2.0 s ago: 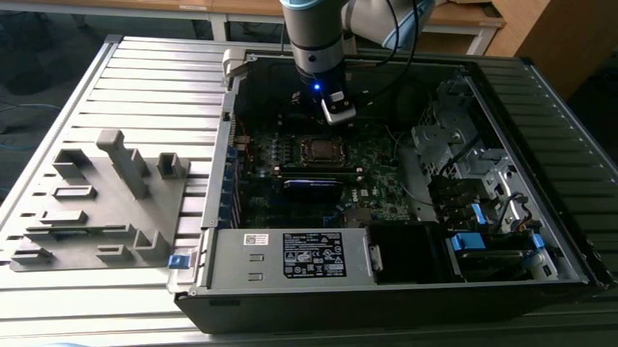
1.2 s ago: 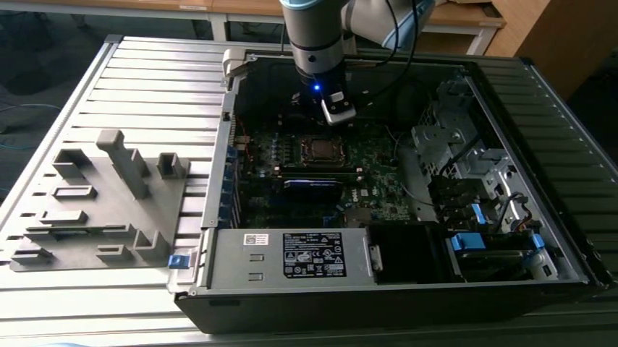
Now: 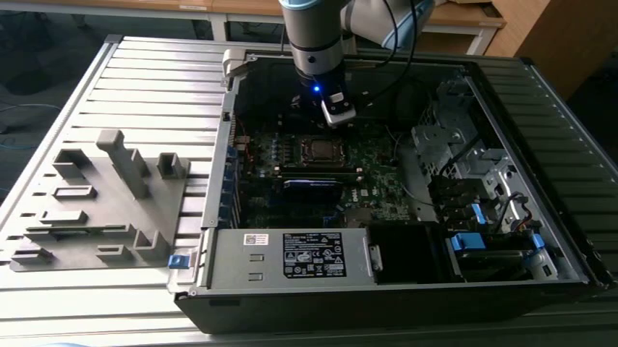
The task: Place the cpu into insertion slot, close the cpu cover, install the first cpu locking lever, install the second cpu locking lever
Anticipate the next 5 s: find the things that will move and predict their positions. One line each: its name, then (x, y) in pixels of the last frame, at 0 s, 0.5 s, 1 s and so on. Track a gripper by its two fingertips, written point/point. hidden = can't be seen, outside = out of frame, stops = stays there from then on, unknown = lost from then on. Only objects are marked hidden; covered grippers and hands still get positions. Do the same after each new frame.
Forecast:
gripper: (331, 132)/(331, 132) (331, 132)/(331, 132) (332, 132)/(332, 132) (334, 131)/(333, 131) (334, 131)/(334, 131) (335, 128)/(334, 128) (336, 123)/(335, 123) (336, 120)/(336, 120) (336, 120)/(336, 120) (329, 122)/(329, 122) (322, 124)/(321, 124)

